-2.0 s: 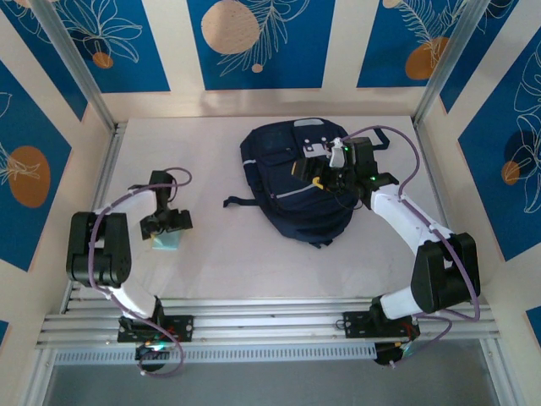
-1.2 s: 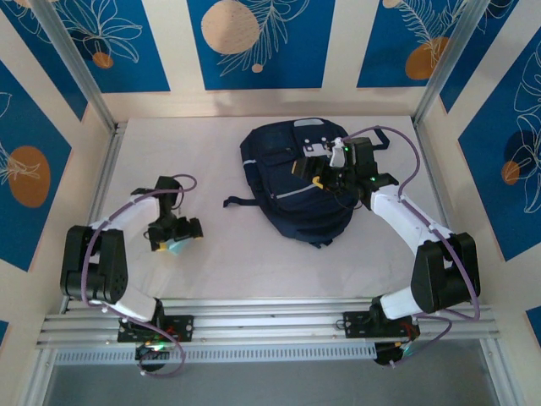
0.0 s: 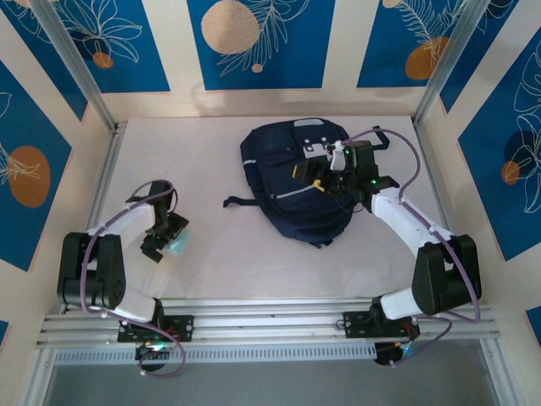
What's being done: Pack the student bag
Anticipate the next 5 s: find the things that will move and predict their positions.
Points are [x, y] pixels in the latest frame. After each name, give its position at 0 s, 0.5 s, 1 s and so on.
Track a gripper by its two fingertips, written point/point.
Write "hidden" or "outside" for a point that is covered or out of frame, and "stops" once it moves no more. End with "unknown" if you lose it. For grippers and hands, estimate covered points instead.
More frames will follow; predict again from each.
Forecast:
light blue sticky note pad: [174, 240] [175, 238] [175, 239] [184, 233] [208, 217] [231, 200] [240, 197] [249, 187] [298, 186] [347, 186] [357, 189]
robot's left gripper: [161, 255]/[179, 231] [163, 247]/[180, 223] [164, 251]/[180, 226] [165, 250]/[177, 230] [189, 214]/[200, 194] [223, 207]/[233, 187] [232, 205]/[241, 184] [229, 189]/[245, 166] [270, 170]/[293, 169] [307, 187]/[324, 205] [311, 196]/[312, 197]
robot's right gripper: [295, 174]/[314, 182] [296, 174]/[316, 182] [297, 173]/[316, 182] [297, 176]/[316, 184] [264, 192]/[280, 195] [241, 203]/[253, 203] [238, 198]/[243, 198] [255, 190]/[256, 190] [334, 174]/[334, 174] [371, 184]/[371, 185] [367, 193]/[368, 194]

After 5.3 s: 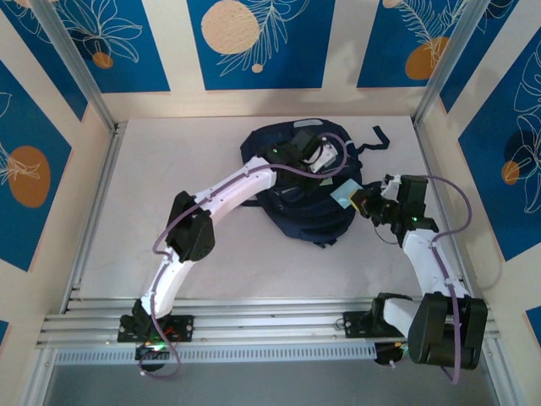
light blue sticky note pad: [347, 194] hidden [320, 179] hidden hidden hidden hidden hidden hidden hidden hidden
robot's left gripper: [316, 182]/[316, 182] [319, 179]/[319, 179] [317, 175]/[317, 175] [283, 168]/[303, 171] [274, 175]/[285, 174] [276, 183]/[289, 183] [282, 191]/[282, 191] [283, 189]/[283, 189] [286, 181]/[286, 181] stops
robot's right gripper: [350, 196]/[351, 197] [319, 179]/[319, 180] [326, 175]/[331, 185] [341, 183]/[353, 198] [337, 187]/[348, 201] [334, 185]/[344, 196] [326, 172]/[334, 179] [323, 171]/[341, 181] [296, 196]/[322, 201] stops

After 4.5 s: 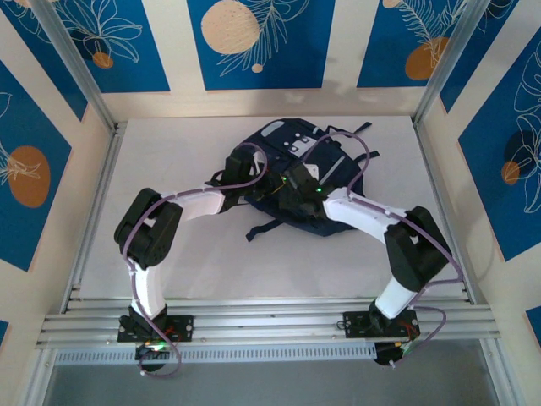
robot's right gripper: [289, 196]/[317, 197] [293, 198]/[318, 201] [300, 200]/[327, 204] [282, 194]/[311, 197] [283, 196]/[310, 198] [294, 198]/[316, 201] [295, 202]/[313, 209] [283, 206]/[298, 212] [290, 207]/[298, 209] [299, 204]/[299, 204] [321, 210]/[322, 210]

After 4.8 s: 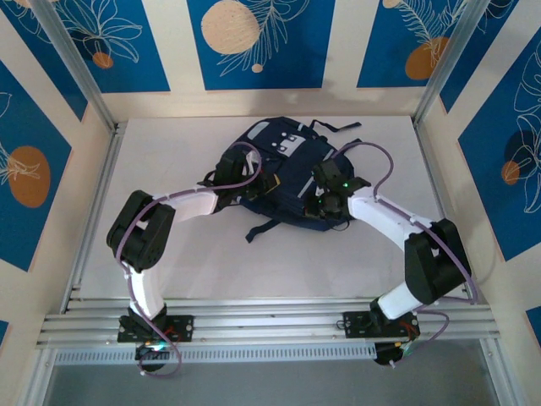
navy blue backpack: [292, 173] [286, 173] [281, 173] [277, 174] [277, 175] [277, 174] [271, 176] [258, 182] [253, 188] [249, 184] [250, 183]
robot's left gripper: [278, 181]/[278, 181] [273, 180]/[273, 180] [253, 164]/[264, 158] [244, 191]/[255, 185] [255, 190]/[255, 190] [253, 192]/[254, 192] [239, 184]/[239, 184] [213, 178]/[227, 171] [211, 204]/[228, 196] [213, 216]/[232, 208] [226, 227]/[236, 221]
robot's right gripper: [311, 211]/[312, 212] [320, 204]/[321, 204] [278, 211]/[278, 211] [261, 209]/[262, 208] [277, 212]/[278, 212] [327, 196]/[328, 195] [313, 199]/[314, 199] [270, 225]/[270, 224] [273, 230]/[273, 229] [254, 222]/[254, 222] [275, 217]/[276, 217]

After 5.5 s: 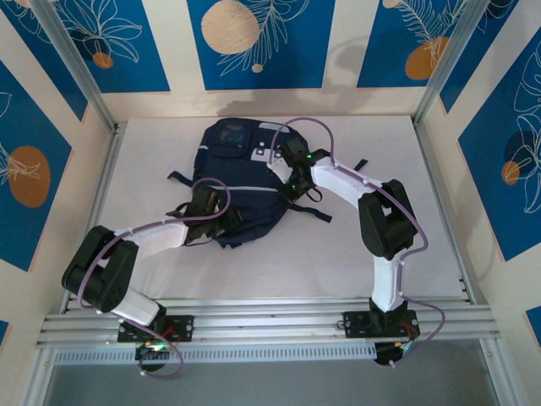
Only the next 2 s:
robot's left gripper: [228, 224]/[237, 219] [231, 219]/[241, 214] [191, 176]/[221, 174] [156, 190]/[187, 191] [154, 201]/[183, 200]
robot's right gripper: [288, 195]/[289, 194] [292, 188]/[301, 183] [334, 192]/[350, 189] [345, 191]/[372, 191] [344, 187]/[371, 187]

